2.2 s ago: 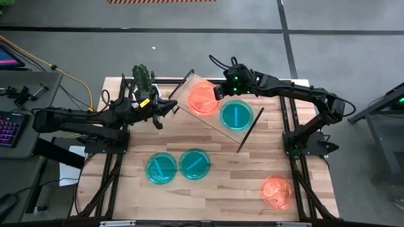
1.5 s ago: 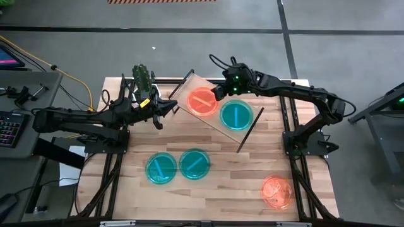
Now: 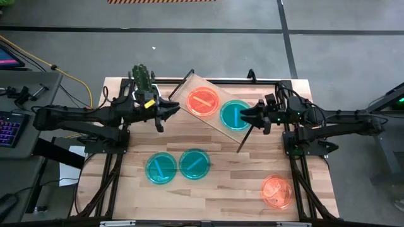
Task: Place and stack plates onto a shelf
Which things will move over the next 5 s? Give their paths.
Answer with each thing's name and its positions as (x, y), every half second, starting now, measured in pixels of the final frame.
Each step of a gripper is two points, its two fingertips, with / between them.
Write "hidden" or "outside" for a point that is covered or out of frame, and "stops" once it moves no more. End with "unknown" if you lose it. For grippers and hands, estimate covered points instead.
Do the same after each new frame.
teal translucent plate: (161, 168) (161, 168) (161, 168) (161, 168) (163, 170) (168, 164) (177, 144) (210, 125) (239, 115) stops
robot's left gripper: (180, 104)/(180, 107) (174, 128)/(173, 137) (166, 150)/(165, 158) (169, 152)/(167, 159) (169, 155)/(168, 161) (167, 154)/(167, 154) (171, 129)/(171, 129) (214, 97)/(214, 97) (228, 102)/(228, 102) stops
robot's right gripper: (241, 117)/(240, 113) (241, 117)/(240, 113) (241, 118)/(240, 113) (239, 119)/(239, 114) (239, 120)/(239, 115) (239, 120)/(239, 116) (240, 118)/(239, 113) (250, 100)/(247, 93) stops

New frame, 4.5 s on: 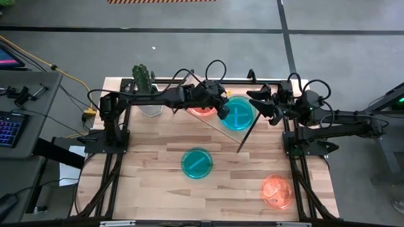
orange translucent plate: (276, 192) (276, 192) (276, 192) (276, 192) (276, 192) (276, 192) (276, 192) (276, 192) (276, 192) (277, 192) (265, 189)
robot's left gripper: (228, 100)/(228, 100) (227, 100)/(229, 102) (227, 97)/(230, 102) (215, 81)/(216, 87) (185, 91)/(185, 97) (178, 90)/(178, 95) stops
robot's right gripper: (250, 99)/(247, 93) (249, 99)/(247, 93) (249, 97)/(247, 91) (249, 98)/(247, 91) (248, 98)/(247, 92) (248, 98)/(246, 92) (248, 98)/(246, 92) (251, 150)/(251, 145) (276, 186)/(281, 182) (273, 190)/(280, 187) (259, 187)/(267, 185)

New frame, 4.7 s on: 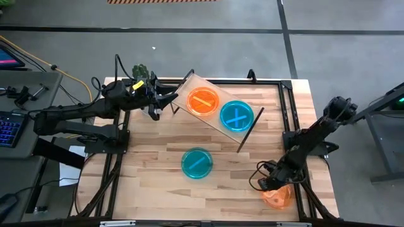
orange translucent plate: (277, 192) (260, 187) (256, 184) (256, 183) (255, 183) (254, 183) (246, 167) (234, 138) (221, 110) (209, 96) (204, 96)
robot's right gripper: (269, 191)/(277, 188) (250, 183)/(257, 181) (260, 171)/(266, 168) (262, 171)/(268, 167) (260, 174)/(265, 170) (260, 173)/(262, 172) (262, 177)/(262, 177) (253, 177)/(253, 177) (235, 114)/(235, 114) (224, 87)/(224, 87) (217, 91)/(217, 91)

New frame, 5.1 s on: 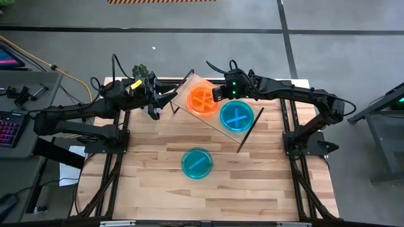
robot's left gripper: (177, 86)/(177, 92) (177, 85)/(177, 92) (177, 85)/(177, 92) (178, 88)/(179, 94) (178, 88)/(179, 94) (178, 89)/(179, 95) (188, 118)/(188, 124) (185, 149)/(187, 154) (186, 153)/(190, 156) (186, 154)/(189, 157) (192, 151)/(192, 151)
robot's right gripper: (217, 92)/(217, 92) (216, 92)/(217, 92) (213, 94)/(220, 91) (230, 100)/(236, 94) (237, 113)/(240, 106) (241, 110)/(241, 103) (241, 111)/(242, 103) stops

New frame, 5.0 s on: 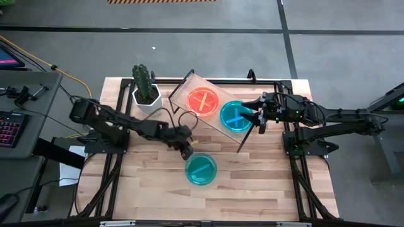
teal translucent plate: (201, 169) (201, 169) (201, 169) (200, 164) (200, 159) (203, 146) (217, 127) (240, 112) (239, 112) (237, 115) (236, 117)
robot's left gripper: (192, 151)/(192, 151) (197, 149)/(198, 153) (200, 152)/(202, 158) (199, 154)/(200, 158) (199, 149)/(199, 150) (194, 133)/(194, 133) (210, 102)/(210, 102) (230, 98)/(230, 98) (229, 98)/(229, 98) (228, 100)/(229, 101) (225, 97)/(228, 100)
robot's right gripper: (240, 113)/(241, 106) (240, 113)/(241, 106) (240, 114)/(241, 106) (240, 114)/(241, 106) (240, 114)/(241, 106) (240, 114)/(241, 107) (251, 97)/(250, 89) stops

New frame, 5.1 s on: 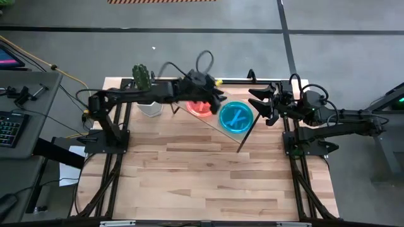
robot's left gripper: (224, 94)/(227, 98) (202, 93)/(203, 99) (169, 108)/(169, 108) (160, 115)/(160, 115) (159, 118)/(159, 118) (160, 119)/(160, 119) (161, 119)/(161, 119) (161, 120)/(161, 120) (162, 120)/(162, 120) (162, 130)/(162, 130) (159, 133)/(159, 133)
robot's right gripper: (249, 99)/(249, 91) (248, 100)/(248, 91) (248, 100)/(248, 92) (249, 100)/(247, 94) (246, 112)/(245, 107) (259, 126)/(259, 125) (258, 130)/(258, 130) (254, 135)/(254, 135) stops

